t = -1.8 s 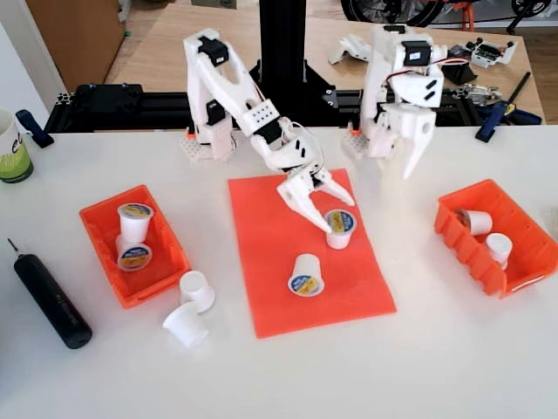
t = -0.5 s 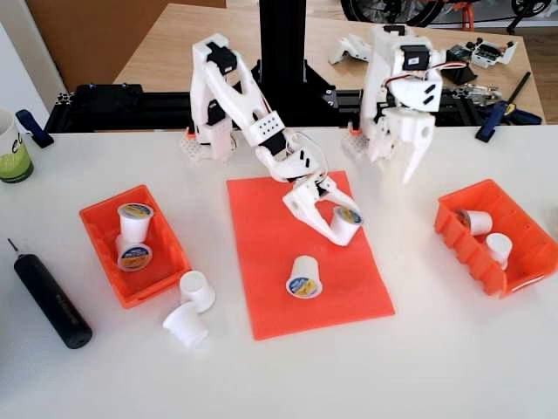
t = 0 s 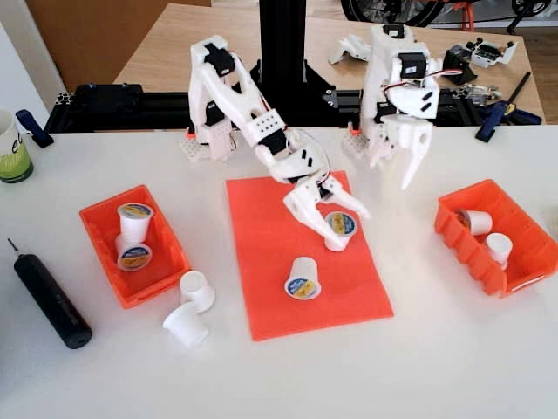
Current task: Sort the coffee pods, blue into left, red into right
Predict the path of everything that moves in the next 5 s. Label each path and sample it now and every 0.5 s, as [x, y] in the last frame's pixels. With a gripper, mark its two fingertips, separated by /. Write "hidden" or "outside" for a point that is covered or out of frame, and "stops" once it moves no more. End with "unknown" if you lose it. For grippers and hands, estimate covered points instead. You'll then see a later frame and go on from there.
blue-lidded coffee pod: [340, 230] [338, 230] [340, 230] [338, 230] [337, 231] [335, 232] [329, 224] [311, 216] [245, 211] [184, 222] [164, 252]
left gripper: [343, 245]/[370, 217] [336, 251]/[368, 219] [329, 238]/[364, 208] [330, 238]/[364, 209] [327, 245]/[359, 219] [324, 245]/[353, 223] [316, 234]/[346, 214] [296, 223]/[329, 205] [228, 216]/[266, 201] [171, 221]/[215, 210] [181, 228]/[228, 213]
right gripper: [371, 168]/[403, 189] [370, 171]/[403, 191] [368, 172]/[402, 192] [365, 173]/[398, 192] [365, 173]/[398, 192] [364, 174]/[397, 192] [363, 174]/[394, 193] [359, 174]/[390, 193] [347, 171]/[378, 192] [339, 168]/[365, 190] [332, 165]/[357, 188]

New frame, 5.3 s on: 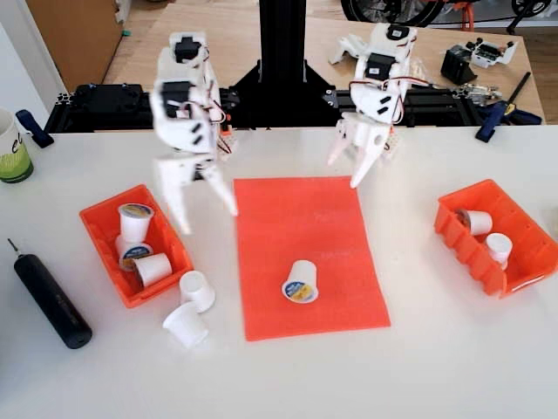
blue-lidded coffee pod: [301, 282] [301, 282] [301, 282] [301, 282] [301, 282] [301, 287] [301, 288] [301, 293] [297, 271] [229, 234] [198, 215]
left gripper: [187, 233]/[235, 215] [269, 257]/[317, 246] [284, 264]/[330, 260] [282, 271]/[320, 269] [285, 277]/[321, 272] [287, 279]/[315, 276] [287, 285]/[317, 282] [288, 293]/[318, 291] [283, 271]/[315, 270] [214, 231]/[248, 232] [183, 215]/[214, 212]
right gripper: [329, 163]/[352, 187] [330, 165]/[357, 187] [331, 167]/[358, 188] [336, 170]/[364, 189] [338, 171]/[367, 189] [338, 171]/[366, 189] [337, 171]/[366, 189] [337, 171]/[366, 189] [337, 171]/[366, 189] [337, 170]/[364, 189] [330, 171]/[357, 189]

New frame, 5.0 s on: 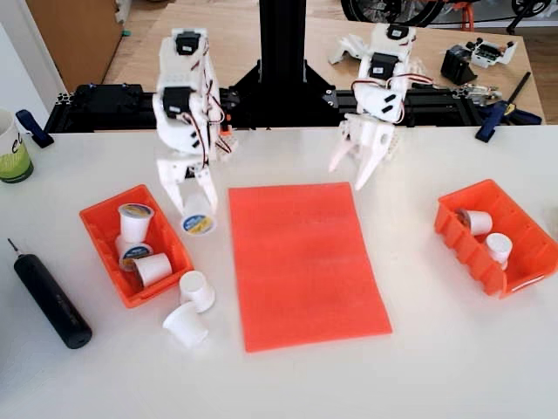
blue-lidded coffee pod: [153, 270] [144, 273] [144, 273] [143, 273] [143, 273] [143, 273] [143, 273] [143, 273] [142, 273] [140, 274] [137, 275]
blue-lidded coffee pod: [198, 215] [172, 218] [129, 233] [139, 244] [145, 251] [145, 251] [145, 251] [145, 251] [144, 251] [142, 251] [140, 252]
orange plastic bin: [137, 245] [130, 248] stops
left gripper: [183, 215]/[214, 212] [156, 213]/[191, 217] [112, 228]/[149, 230] [124, 224]/[161, 226] [151, 212]/[185, 209] [177, 196]/[207, 188] [180, 193]/[210, 184] stops
right gripper: [330, 171]/[357, 189] [326, 172]/[352, 192] [325, 175]/[351, 195] [285, 184]/[314, 210] [235, 211]/[265, 243] [204, 238]/[234, 272] [191, 252]/[219, 286] [180, 260]/[205, 296] [179, 267]/[200, 306] [177, 274]/[195, 305] [171, 270]/[189, 295]

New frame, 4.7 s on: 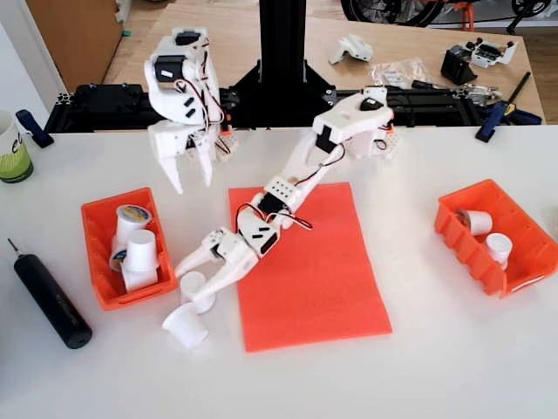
red-lidded coffee pod: [197, 292] [190, 281] [183, 270] [211, 251] [307, 182] [368, 142] [426, 164] [495, 197] [518, 202] [498, 216] [496, 216]
left gripper: [181, 193]/[208, 186] [183, 193]/[209, 185] [184, 193]/[211, 183] [191, 193]/[217, 182] [208, 192]/[231, 181] [231, 190]/[250, 178] [252, 184]/[269, 171] [267, 179]/[284, 166] [272, 185]/[288, 172] [269, 181]/[285, 168] [244, 159]/[260, 145]
right gripper: [175, 275]/[192, 300] [169, 267]/[188, 292] [162, 260]/[184, 284] [196, 244]/[217, 262] [304, 181]/[318, 193] [371, 139]/[381, 151] [424, 163]/[442, 170] [484, 203]/[513, 200] [503, 210]/[540, 207] [453, 226]/[497, 224] [299, 241]/[324, 264]

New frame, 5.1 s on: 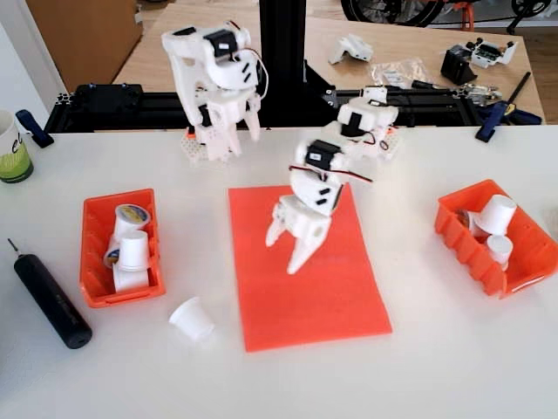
red-lidded coffee pod: [192, 319] [192, 319] [189, 322] [194, 318] [188, 322] [189, 322] [190, 322] [189, 320] [196, 301] [228, 262] [294, 245]
left gripper: [239, 155]/[255, 141] [221, 180]/[242, 171] [191, 258]/[221, 251] [194, 306]/[214, 291] [173, 305]/[196, 286] [173, 315]/[202, 302] [176, 329]/[207, 316] [183, 339]/[210, 321] [193, 319]/[216, 302] [229, 278]/[245, 261] [306, 257]/[298, 237]
right gripper: [268, 244]/[289, 272] [214, 245]/[260, 273] [282, 203]/[330, 215] [286, 217]/[330, 221] [286, 218]/[329, 222] [284, 218]/[328, 222] [282, 218]/[326, 221] [282, 218]/[325, 221] [290, 203]/[330, 208] [302, 172]/[341, 182] [313, 160]/[350, 179]

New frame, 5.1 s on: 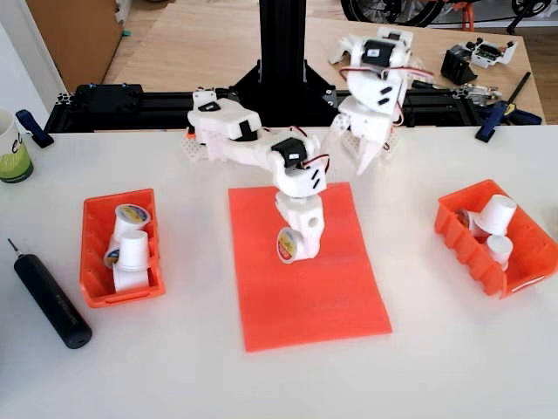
red-lidded coffee pod: [297, 244] [296, 245] [303, 257] stops
left gripper: [311, 257]/[301, 236] [312, 257]/[300, 236] [330, 244]/[317, 218] [238, 229]/[245, 212] [175, 207]/[192, 194] [172, 191]/[189, 179] [173, 185]/[190, 172] [174, 180]/[191, 169] [174, 180]/[191, 169] [174, 183]/[191, 172] [174, 186]/[190, 175]
right gripper: [322, 155]/[358, 175] [340, 148]/[376, 161] [338, 145]/[375, 162] [321, 178]/[363, 194] [294, 207]/[340, 226] [281, 225]/[327, 244] [273, 201]/[325, 218] [273, 219]/[323, 235] [276, 236]/[321, 249] [280, 243]/[319, 254] [284, 249]/[318, 259]

